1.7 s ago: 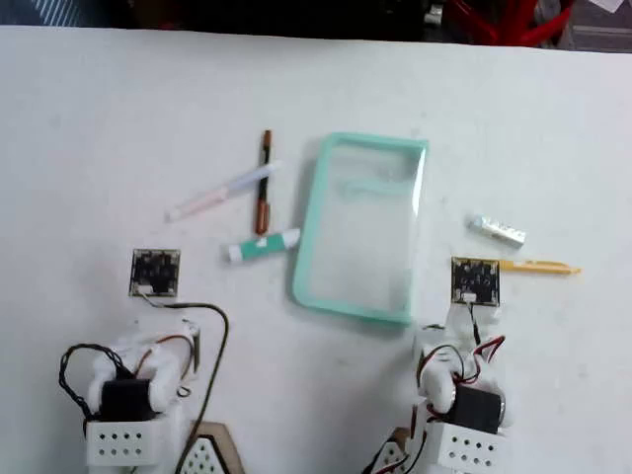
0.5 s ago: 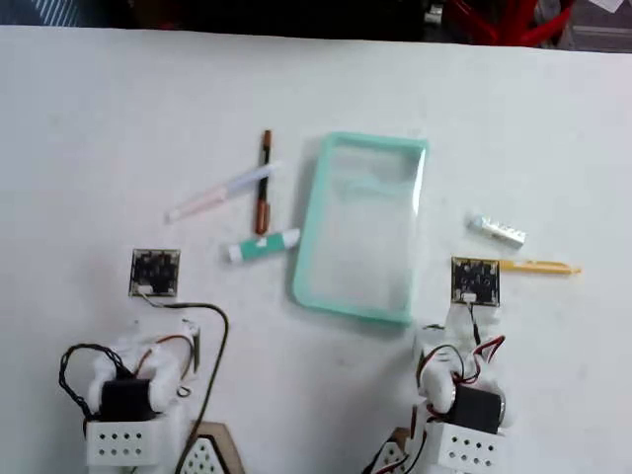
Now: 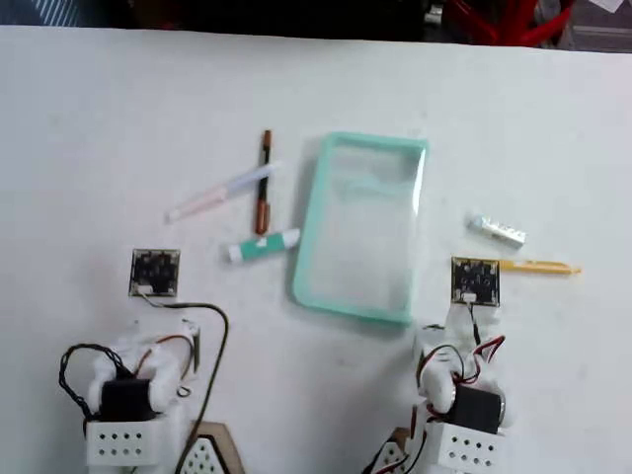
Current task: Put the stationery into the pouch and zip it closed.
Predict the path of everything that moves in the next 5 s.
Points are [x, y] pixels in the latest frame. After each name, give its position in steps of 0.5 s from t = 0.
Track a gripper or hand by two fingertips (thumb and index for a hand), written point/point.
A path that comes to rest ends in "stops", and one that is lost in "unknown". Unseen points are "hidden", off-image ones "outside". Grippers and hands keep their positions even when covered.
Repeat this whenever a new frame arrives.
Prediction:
clear pouch with teal trim: [362, 228] [362, 228] [362, 228] [362, 228] [362, 228] [361, 228] [360, 227] [365, 220] [370, 214] [373, 208] [373, 208]
left gripper: [170, 318]/[188, 320] [170, 318]/[188, 320] [170, 318]/[188, 320] [168, 305]/[185, 308] [166, 293]/[182, 296] [186, 271]/[199, 273] [228, 243]/[237, 243] [228, 250]/[237, 250] [229, 257]/[238, 258] [229, 262]/[238, 264] [231, 262]/[240, 263]
right gripper: [434, 326]/[450, 327] [434, 326]/[450, 327] [434, 326]/[450, 327] [434, 326]/[450, 327] [434, 326]/[450, 327] [424, 325]/[439, 325] [405, 317]/[421, 315] [419, 283]/[436, 278] [433, 249]/[452, 242] [444, 212]/[464, 205] [439, 160]/[459, 156]

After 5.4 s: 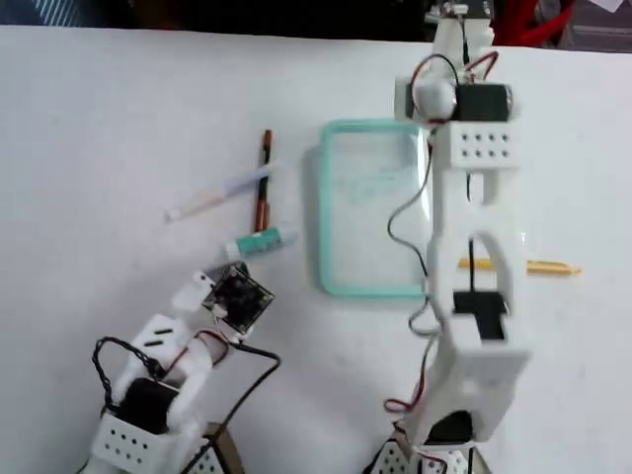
clear pouch with teal trim: [373, 208] [373, 208] [373, 208] [366, 254] [360, 279] [357, 290] [356, 308] [354, 316] [354, 316] [354, 317] [353, 309]
right gripper: [428, 102]/[451, 102] [409, 120]/[433, 122] [415, 129]/[437, 130] [413, 167]/[434, 161] [412, 192]/[432, 184] [406, 203]/[426, 194] [408, 211]/[427, 200] [408, 211]/[428, 197] [402, 230]/[419, 210] [397, 246]/[406, 222] [392, 245]/[400, 225]
human hand: outside [550, 420]/[477, 466] [520, 435]/[487, 472] outside outside outside outside outside outside outside outside

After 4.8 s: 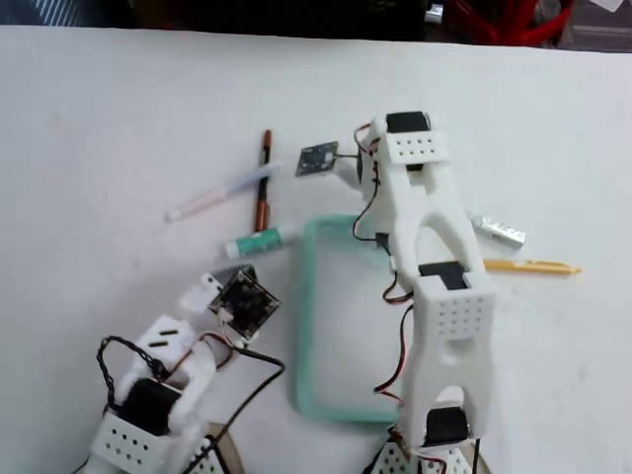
clear pouch with teal trim: [354, 319] [351, 295] [348, 272] [345, 248] [345, 248] [345, 248] [345, 248] [347, 243] [352, 230] [356, 218] [350, 200]
left gripper: [244, 264]/[252, 266] [244, 264]/[252, 266] [245, 264]/[252, 266] [245, 264]/[253, 266] [215, 261]/[224, 264] [168, 256]/[178, 258] [168, 256]/[178, 258] [168, 256]/[178, 258] [168, 256]/[178, 258] [168, 256]/[178, 258] [173, 242]/[210, 246]
right gripper: [394, 251]/[401, 229] [389, 236]/[398, 218] [385, 222]/[394, 207] [380, 207]/[391, 196] [397, 228]/[407, 205] [405, 303]/[412, 274] [357, 340]/[359, 316] [331, 347]/[331, 327] [338, 309]/[343, 294] [346, 271]/[354, 261] [379, 221]/[391, 213]

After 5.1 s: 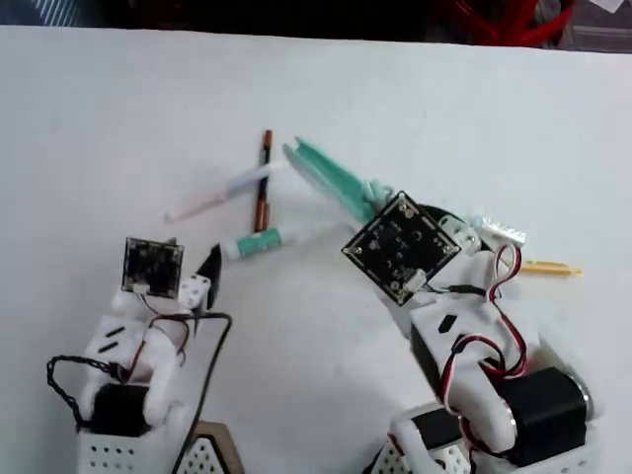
clear pouch with teal trim: [348, 197] [377, 213] [405, 282] [361, 219] [372, 232] [376, 244] [361, 236] [354, 211] [355, 203] [355, 199] [348, 208]
left gripper: [175, 238]/[218, 243] [195, 203]/[244, 214] [230, 216]/[278, 233] [238, 220]/[284, 239] [261, 232]/[306, 257] [285, 242]/[328, 273] [308, 249]/[350, 284] [318, 258]/[359, 293] [311, 248]/[350, 277] [300, 230]/[335, 247] [305, 242]/[339, 253]
right gripper: [387, 210]/[400, 202] [417, 237]/[433, 231] [468, 212]/[494, 202] [414, 195]/[438, 183] [391, 186]/[412, 177] [362, 182]/[378, 175] [331, 176]/[349, 166] [344, 149]/[366, 142] [355, 151]/[379, 147] [358, 174]/[381, 170] [354, 215]/[371, 208]

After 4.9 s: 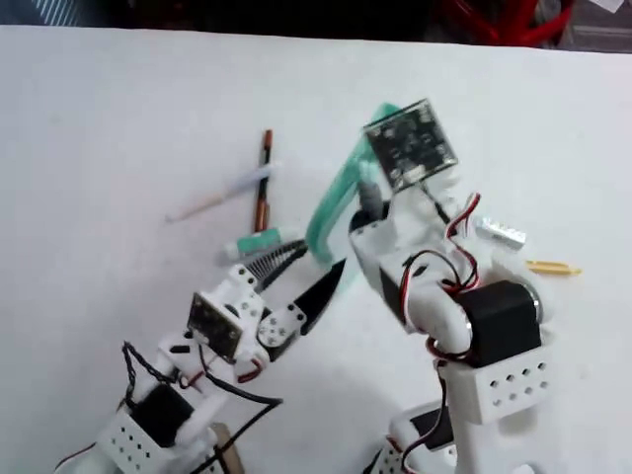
clear pouch with teal trim: [355, 205] [318, 219] [316, 217] [333, 219] [321, 210] [324, 215] [314, 230] [318, 228] [325, 225] [323, 221] [316, 220]
left gripper: [309, 243]/[347, 258] [287, 239]/[311, 235] [275, 241]/[299, 238] [298, 254]/[338, 279] [286, 246]/[301, 255] [291, 250]/[301, 255] [290, 256]/[301, 262] [286, 262]/[303, 270] [283, 266]/[315, 281] [286, 251]/[326, 265] [283, 246]/[302, 245]
right gripper: [362, 207]/[380, 200] [320, 247]/[336, 238] [372, 204]/[389, 199] [382, 199]/[398, 193] [364, 205]/[381, 198] [339, 224]/[355, 215] [308, 264]/[321, 254] [331, 242]/[346, 233] [359, 212]/[375, 205] [355, 212]/[369, 205] [355, 216]/[372, 205]

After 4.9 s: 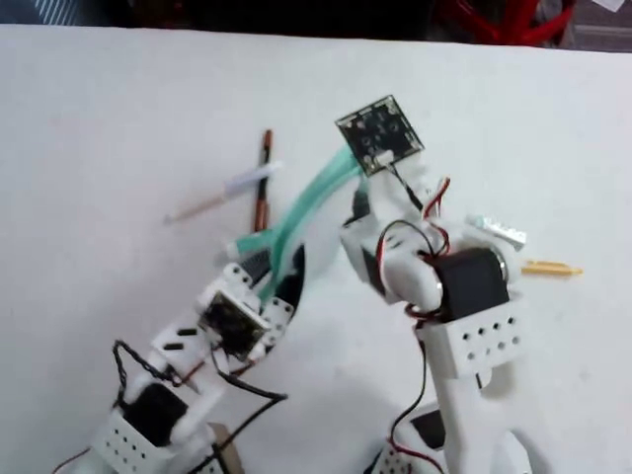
clear pouch with teal trim: [316, 219] [314, 223] [312, 227] [323, 242] [332, 247] [331, 247] [328, 247] [325, 247] [320, 247] [309, 245] [300, 243]
left gripper: [283, 246]/[302, 244] [284, 248]/[300, 248] [284, 250]/[297, 253] [298, 263]/[312, 268] [303, 267]/[317, 272] [302, 265]/[316, 270] [300, 263]/[313, 267] [297, 261]/[311, 265] [294, 260]/[308, 264] [292, 253]/[311, 260] [289, 247]/[313, 257]
right gripper: [354, 212]/[368, 205] [358, 229]/[385, 205] [362, 246]/[401, 205] [358, 221]/[429, 174] [358, 206]/[421, 169] [359, 207]/[416, 176] [351, 222]/[405, 188] [345, 227]/[388, 198] [345, 217]/[362, 206] [331, 228]/[348, 217] [321, 236]/[336, 225]

